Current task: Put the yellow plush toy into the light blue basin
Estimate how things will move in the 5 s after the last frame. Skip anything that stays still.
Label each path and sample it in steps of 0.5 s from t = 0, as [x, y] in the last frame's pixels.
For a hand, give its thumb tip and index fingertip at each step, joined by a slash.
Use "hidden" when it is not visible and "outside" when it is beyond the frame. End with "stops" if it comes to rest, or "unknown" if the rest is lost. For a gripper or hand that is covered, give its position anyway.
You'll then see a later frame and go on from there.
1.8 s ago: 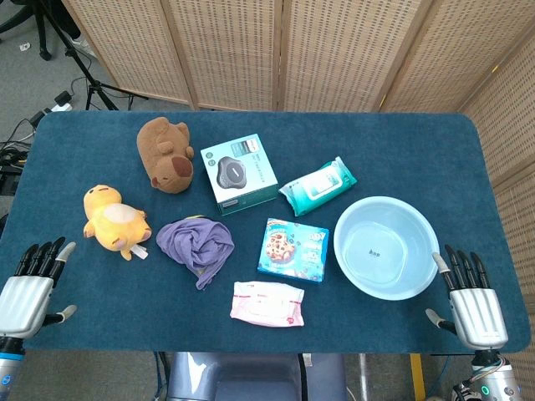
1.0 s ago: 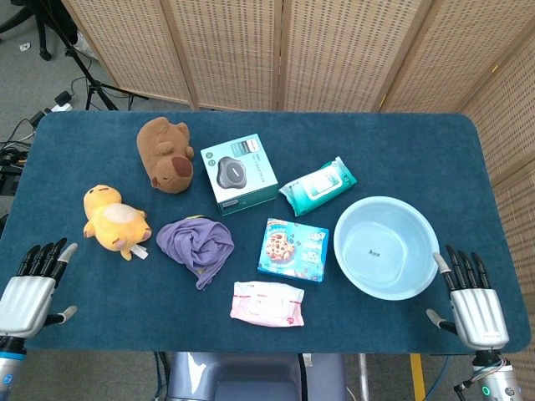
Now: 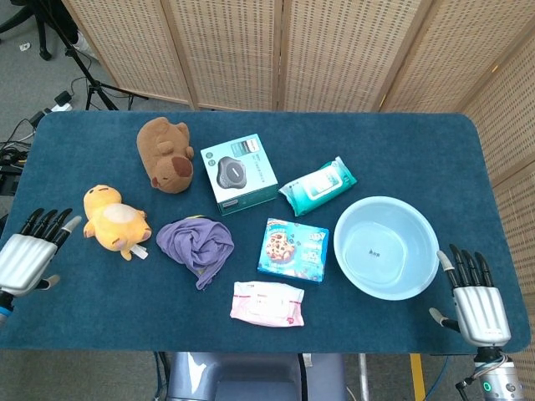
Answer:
yellow plush toy: [115, 221] [115, 221] [115, 221] [115, 221] [118, 221] [121, 221] [123, 221] [134, 214] [160, 212] [214, 219] [261, 230]
left robot hand: [59, 277]/[80, 218] [34, 247]/[72, 195] [53, 241]/[91, 192] [68, 236]/[104, 189] [79, 237]/[114, 190] [93, 231]/[118, 193] [99, 226]/[115, 196] [106, 218]/[125, 186] [130, 215]/[152, 181] [185, 221]/[207, 187] [236, 231]/[257, 199]
right robot hand: [431, 309]/[438, 251] [431, 309]/[440, 251] [433, 308]/[442, 250] [432, 308]/[440, 251] [430, 309]/[438, 251] [430, 309]/[438, 251] [430, 309]/[438, 251] [431, 309]/[440, 251] [434, 309]/[443, 250] [438, 308]/[450, 249] [443, 307]/[458, 248]

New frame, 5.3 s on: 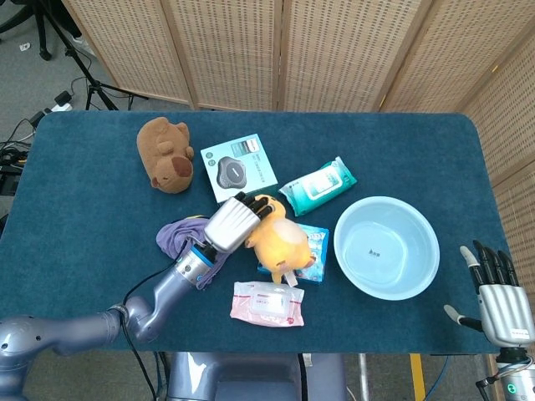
left robot hand: [253, 237]/[274, 208] [249, 245]/[280, 207] [226, 220]/[252, 172] [119, 223]/[123, 167] [81, 290]/[82, 234] [83, 297]/[84, 241] [84, 294]/[85, 239] [85, 292]/[85, 238] [84, 290]/[82, 236] [85, 291]/[84, 236] [87, 292]/[86, 238]
right robot hand: [445, 307]/[461, 247] [446, 306]/[463, 247] [446, 306]/[462, 247] [441, 307]/[455, 249] [436, 308]/[449, 249] [430, 307]/[440, 248] [383, 272]/[377, 208] [324, 258]/[316, 193] [272, 262]/[270, 201] [265, 255]/[265, 197] [270, 258]/[271, 203]

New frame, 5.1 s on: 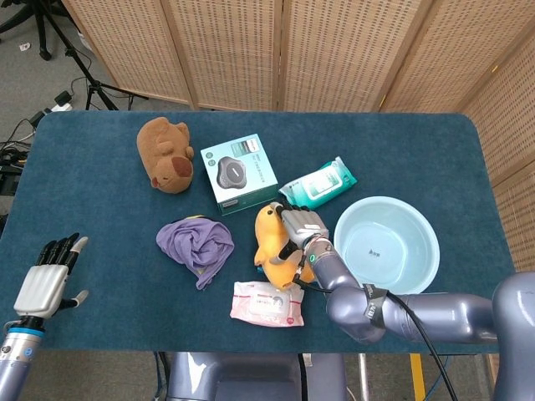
yellow plush toy: [283, 246] [284, 247] [288, 250] [294, 243] [312, 222] [353, 201] [400, 199] [418, 212] [420, 226] [392, 231] [379, 236]
right robot hand: [271, 260]/[273, 205] [276, 262]/[278, 209] [281, 257]/[282, 213] [287, 248]/[287, 206] [305, 228]/[308, 179] [345, 207]/[354, 159] [392, 203]/[408, 158] [411, 214]/[429, 171] [415, 228]/[432, 185] [410, 236]/[427, 182] [413, 235]/[426, 171]

